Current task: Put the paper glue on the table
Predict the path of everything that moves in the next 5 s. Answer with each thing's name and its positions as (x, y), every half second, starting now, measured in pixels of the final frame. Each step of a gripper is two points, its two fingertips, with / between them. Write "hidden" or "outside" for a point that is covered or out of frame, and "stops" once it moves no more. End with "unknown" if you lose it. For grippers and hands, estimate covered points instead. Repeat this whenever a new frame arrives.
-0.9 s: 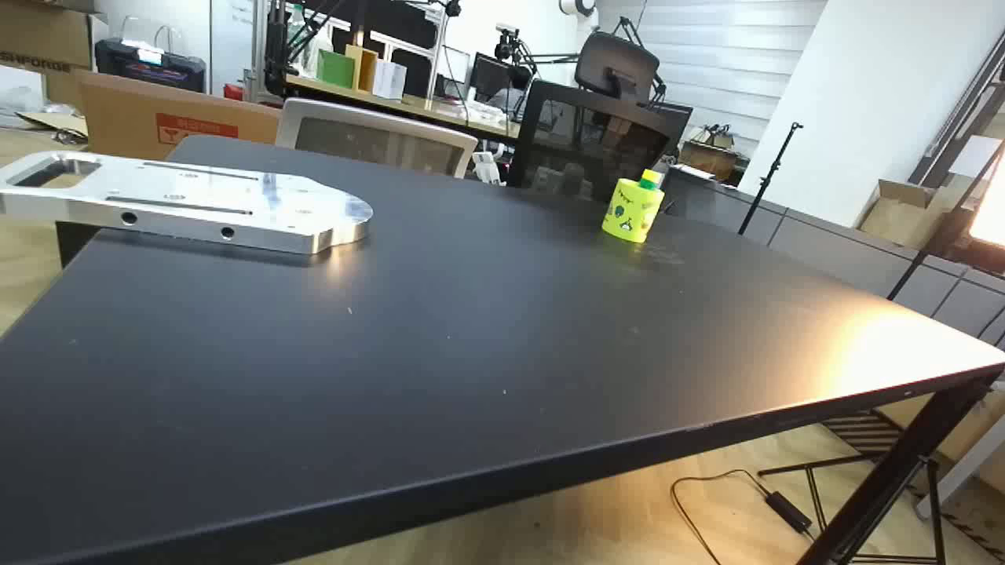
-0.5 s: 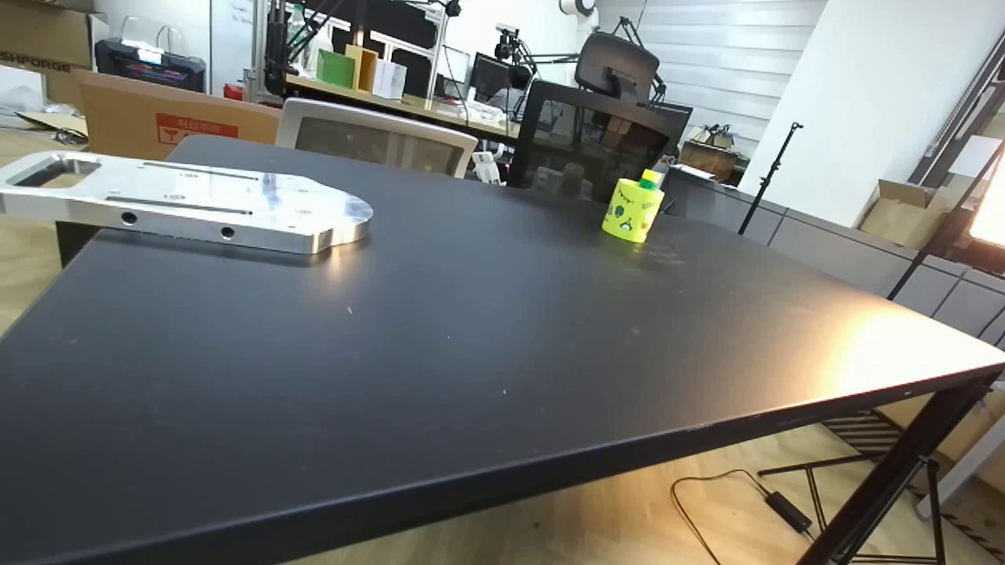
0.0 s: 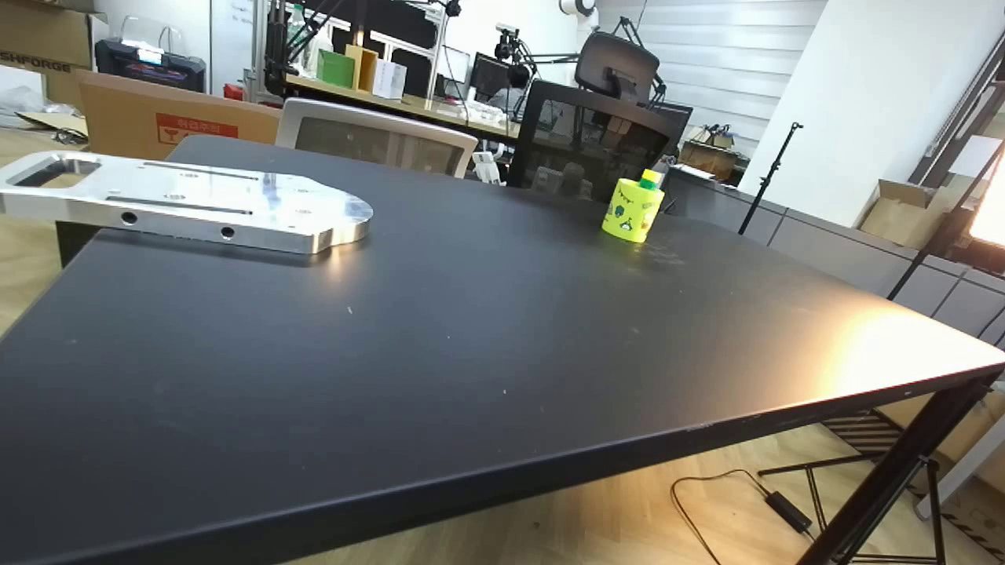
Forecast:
gripper: outside (983, 105)/(955, 99) (866, 116)/(832, 113) (791, 132)/(757, 130) (788, 135)/(754, 134) (781, 136)/(747, 135) (732, 130)/(699, 125) (704, 129)/(670, 121) (684, 150)/(651, 142) (666, 171)/(634, 162) (659, 187)/(641, 182)

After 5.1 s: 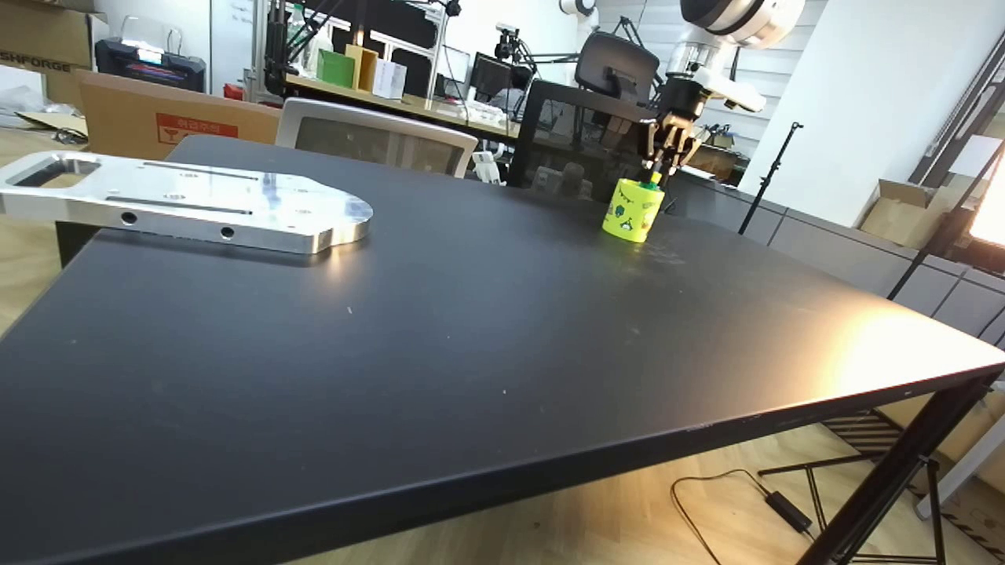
green and yellow glue stick: (641, 201) (643, 183) (640, 129) (594, 100) (542, 95) (548, 99) (529, 143) (528, 165) (529, 177) (529, 185) (529, 187)
gripper: (657, 187)/(644, 184) (657, 168)/(645, 164) (661, 113)/(649, 109) (609, 81)/(599, 77) (560, 72)/(550, 68) (564, 76)/(555, 72) (543, 119)/(534, 118) (539, 142)/(530, 142) (540, 153)/(532, 154) (540, 160)/(532, 162) (539, 165)/(531, 166)

